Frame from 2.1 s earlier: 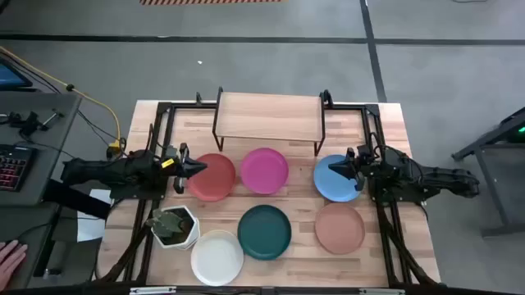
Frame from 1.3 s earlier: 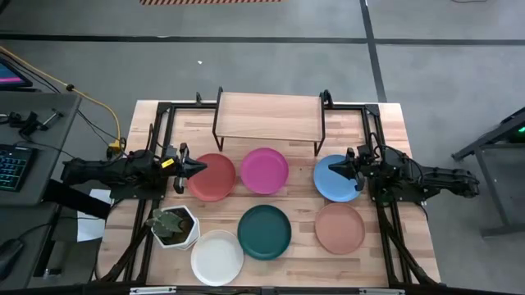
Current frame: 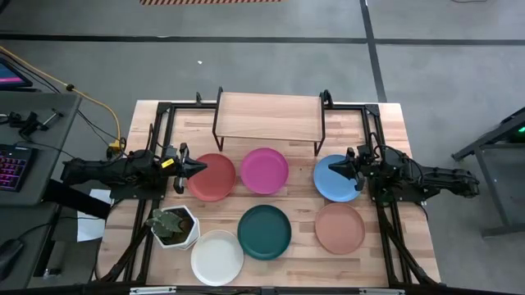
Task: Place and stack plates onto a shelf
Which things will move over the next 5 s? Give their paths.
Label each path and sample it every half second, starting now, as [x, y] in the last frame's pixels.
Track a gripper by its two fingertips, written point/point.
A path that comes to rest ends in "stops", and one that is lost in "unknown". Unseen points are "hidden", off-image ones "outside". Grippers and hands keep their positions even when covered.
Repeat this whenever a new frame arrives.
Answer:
magenta plate: [264, 170] [264, 170] [264, 170] [264, 170] [264, 170] [264, 170] [264, 170] [265, 169] [269, 163] [274, 154] [279, 144]
robot's right gripper: [329, 167]/[329, 167] [329, 167]/[329, 167] [335, 146]/[335, 146] [331, 156]/[331, 156] [304, 176]/[304, 176] [280, 185]/[280, 182] [284, 193]/[281, 186] [284, 184]/[282, 180] [281, 182]/[281, 182] [271, 201]/[271, 201] [285, 179]/[285, 179]

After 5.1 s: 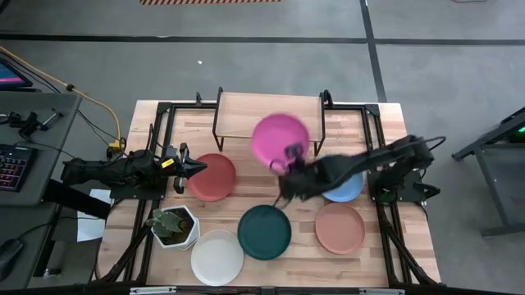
magenta plate: [281, 142] [295, 109] [295, 111] stops
robot's left gripper: [208, 165]/[208, 166] [208, 165]/[208, 165] [208, 165]/[208, 165] [208, 165]/[208, 165] [208, 165]/[208, 165] [208, 165]/[208, 165] [207, 163]/[207, 163] [205, 147]/[206, 150] [196, 146]/[201, 151] [192, 154]/[197, 159] [196, 152]/[202, 156]
robot's right gripper: [290, 165]/[290, 165] [296, 130]/[296, 130] [294, 133]/[294, 133] [294, 135]/[294, 135] [293, 142]/[293, 136] [297, 178]/[296, 168] [309, 199]/[310, 190] [298, 196]/[298, 186] [292, 189]/[293, 179] stops

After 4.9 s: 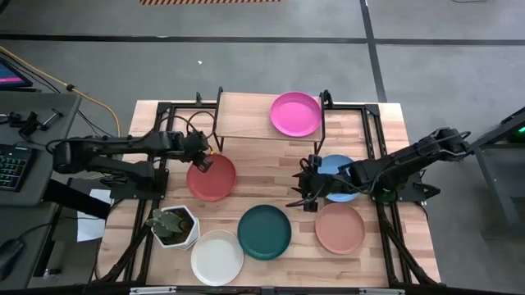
red plate: [211, 177] [213, 176] [215, 175] [217, 174] [233, 149] [249, 125] [247, 111] stops
robot's left gripper: [197, 152]/[202, 156] [197, 155]/[202, 159] [198, 159]/[201, 161] [202, 157]/[202, 157] [212, 159]/[212, 159] [229, 109]/[229, 109] [224, 97]/[224, 97] [221, 95]/[222, 95] [220, 94]/[222, 95] [219, 88]/[225, 92] [234, 132]/[236, 139]
robot's right gripper: [292, 187]/[293, 178] [290, 187]/[291, 178] [290, 187]/[291, 178] [290, 187]/[291, 178] [291, 187]/[292, 178] [290, 187]/[291, 178] [290, 187]/[291, 178] [290, 187]/[291, 178] [287, 187]/[288, 178] [284, 187]/[286, 177] [282, 181]/[283, 171]

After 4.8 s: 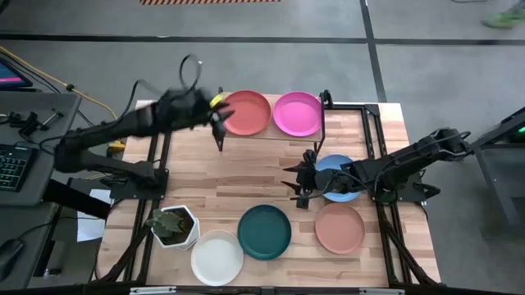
light blue plate: [338, 178] [338, 178] [338, 178] [338, 178] [338, 178] [339, 176] [334, 180] [309, 192] [285, 159] [296, 121] [299, 113]
robot's left gripper: [230, 105]/[234, 111] [231, 153]/[232, 161] stops
robot's right gripper: [282, 181]/[284, 171] [280, 175]/[283, 165] [293, 170]/[297, 161] [322, 190]/[327, 183] [317, 196]/[323, 189] [319, 194]/[322, 191] [328, 191]/[328, 191] [310, 214]/[310, 214] [287, 187]/[287, 187] [293, 142]/[293, 142] [295, 135]/[295, 135]

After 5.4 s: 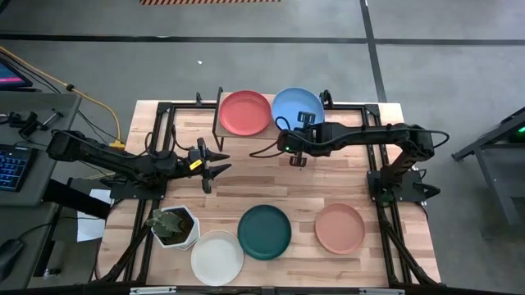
dark teal plate: [264, 232] [264, 232] [264, 232] [264, 232] [264, 232] [264, 232] [265, 232] [268, 234] [272, 235] [281, 224] [272, 153]
robot's right gripper: [294, 135]/[294, 135] [297, 136]/[298, 130] [305, 140]/[307, 131] [297, 166]/[299, 156] [292, 175]/[294, 165] [286, 201]/[287, 193] [277, 211]/[280, 203] [276, 213]/[279, 206] [279, 213]/[279, 212] [286, 199]/[286, 199] [294, 134]/[294, 134]

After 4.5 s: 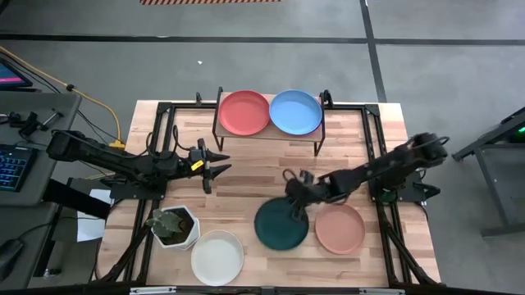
dark teal plate: [281, 224] [272, 153] [263, 136] [254, 119] [247, 106] [246, 109] stops
robot's right gripper: [286, 199]/[286, 199] [294, 134]/[294, 134] [283, 96]/[283, 96] [269, 87]/[269, 87] [269, 93]/[269, 93] [266, 96]/[268, 95] [272, 95]/[278, 91] [275, 116]/[278, 113] [278, 115]/[278, 115] [272, 116]/[272, 116] [272, 110]/[272, 110]

